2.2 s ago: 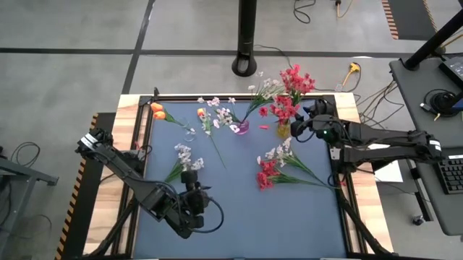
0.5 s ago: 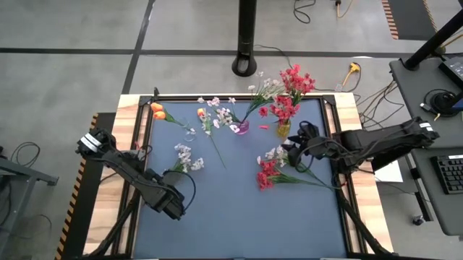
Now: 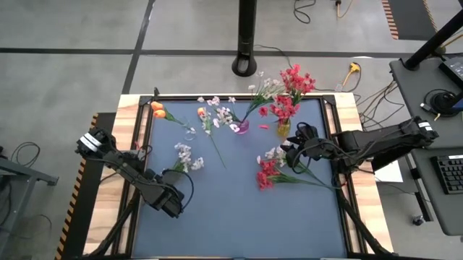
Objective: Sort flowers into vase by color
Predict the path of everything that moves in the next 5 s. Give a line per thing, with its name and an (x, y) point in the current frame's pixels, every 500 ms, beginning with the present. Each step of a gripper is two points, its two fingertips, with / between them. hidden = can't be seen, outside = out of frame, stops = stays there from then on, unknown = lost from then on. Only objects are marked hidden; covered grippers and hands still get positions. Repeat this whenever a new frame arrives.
white flower bunch: (179, 168) (179, 168) (192, 181) (216, 202) (227, 209) (228, 203) (226, 198) (230, 196) (233, 190) (236, 183) (236, 177)
robot's left gripper: (162, 182)/(168, 186) (165, 184)/(166, 185) (171, 194)/(171, 194) (197, 206)/(197, 206) (212, 202)/(212, 202) (221, 195)/(221, 195) (221, 191)/(221, 191) (228, 192)/(228, 192) (233, 186)/(233, 186) stops
robot's right gripper: (280, 146)/(286, 140) (280, 151)/(285, 144) (279, 156)/(284, 149) (280, 163)/(283, 155) (275, 175)/(278, 165) (265, 184)/(266, 173) (248, 191)/(250, 176) (232, 201)/(234, 180) (228, 199)/(230, 181) (227, 192)/(228, 180) (227, 187)/(227, 183)

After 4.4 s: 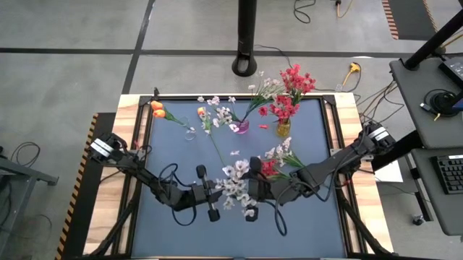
white flower bunch: (236, 185) (236, 178) (236, 171) (236, 164) (238, 127) (240, 98) (240, 97) (241, 97) (242, 97) (243, 98) (244, 100)
robot's left gripper: (233, 185)/(233, 185) (232, 183)/(232, 183) (230, 180)/(233, 186) (216, 174)/(224, 186) (225, 193)/(227, 207) stops
robot's right gripper: (227, 193)/(228, 180) (227, 188)/(227, 183) (227, 186)/(227, 184) (230, 161)/(231, 160) (231, 115)/(232, 114) (237, 101)/(238, 100) (237, 98)/(238, 97) (237, 99)/(238, 98) (238, 101)/(238, 100) (238, 103)/(239, 102) (238, 106)/(241, 102)

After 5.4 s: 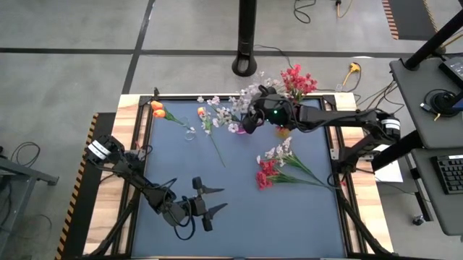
robot's left gripper: (224, 191)/(227, 203) (224, 190)/(227, 203) (224, 190)/(227, 202) (224, 190)/(227, 202) (224, 190)/(227, 202) (224, 189)/(228, 202) (227, 191)/(230, 203) (222, 197)/(222, 210) (193, 199)/(194, 211) (190, 187)/(193, 198) (187, 186)/(192, 197)
robot's right gripper: (240, 107)/(246, 100) (242, 107)/(250, 96) (243, 112)/(252, 99) (249, 109)/(257, 96) (252, 104)/(261, 90) (252, 94)/(262, 80) (262, 121)/(269, 104) (282, 159)/(286, 142) (291, 182)/(294, 164) (266, 185)/(270, 168) (239, 178)/(243, 162)

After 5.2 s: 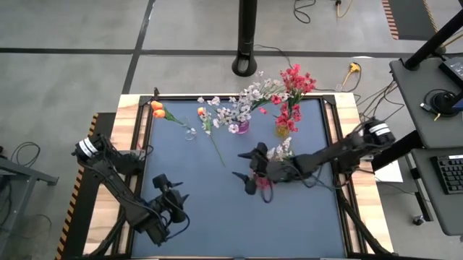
orange tulip: (211, 136) (211, 136) (211, 136) (211, 136) (211, 136) (211, 136) (209, 143) (216, 160) (217, 165) stops
robot's left gripper: (183, 183)/(188, 193) (181, 180)/(187, 190) (182, 180)/(187, 190) (183, 179)/(189, 189) (183, 179)/(189, 189) (183, 179)/(189, 189) (184, 180)/(190, 190) (185, 181)/(191, 191) (185, 182)/(190, 192) (184, 194)/(188, 205) (182, 196)/(186, 207)
robot's right gripper: (232, 171)/(238, 156) (216, 160)/(223, 147) (211, 157)/(220, 146) (213, 155)/(222, 145) (214, 157)/(221, 149) (217, 153)/(219, 152) (222, 156)/(222, 156) (233, 172)/(233, 172) (235, 182)/(237, 179) (220, 178)/(222, 169) (218, 172)/(221, 162)

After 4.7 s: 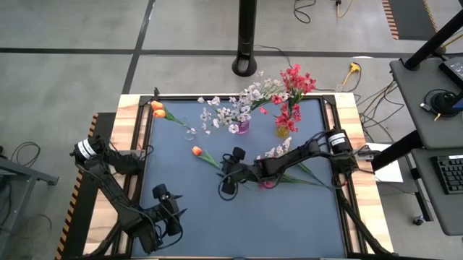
orange tulip: (218, 167) (218, 167) (218, 167) (218, 166) (218, 167) (217, 173) (212, 177) (209, 179) (214, 178) (226, 182) (232, 186)
robot's left gripper: (183, 197)/(186, 208) (182, 195)/(186, 206) (182, 195)/(186, 206) (182, 195)/(186, 206) (182, 195)/(186, 206) (183, 195)/(187, 206) (187, 192)/(191, 203) (192, 179)/(199, 189) (201, 175)/(209, 186) (228, 202)/(227, 213) (232, 195)/(233, 207)
robot's right gripper: (217, 173)/(220, 163) (217, 174)/(221, 164) (216, 168)/(219, 162) (218, 165)/(218, 165) (216, 166)/(216, 166) (219, 173)/(219, 173) (216, 180)/(216, 179) (215, 181)/(215, 181) (218, 180)/(218, 179) (237, 178)/(237, 177) (244, 184)/(244, 183)

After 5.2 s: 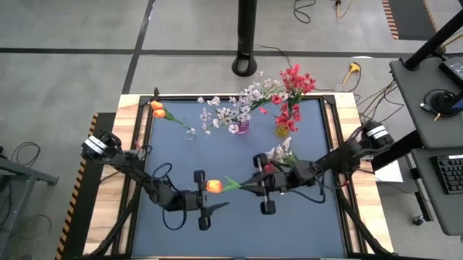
orange tulip: (232, 186) (226, 187) (221, 188) (219, 184) (217, 180) (211, 167) (196, 141) (182, 116) (174, 100) (178, 103) (181, 107)
robot's left gripper: (227, 191)/(229, 203) (226, 184)/(228, 197) (228, 180)/(231, 195) (229, 184)/(230, 189) (229, 184)/(229, 186) (224, 169)/(224, 171) (203, 147)/(203, 148) (188, 116)/(188, 117) (178, 94)/(178, 95) (184, 99)/(184, 100) (184, 101)/(184, 102)
robot's right gripper: (240, 186)/(240, 186) (230, 189)/(230, 188) (230, 189)/(230, 188) (229, 187)/(229, 187) (230, 190)/(230, 183) (230, 187)/(231, 176) (231, 183)/(232, 171) stops

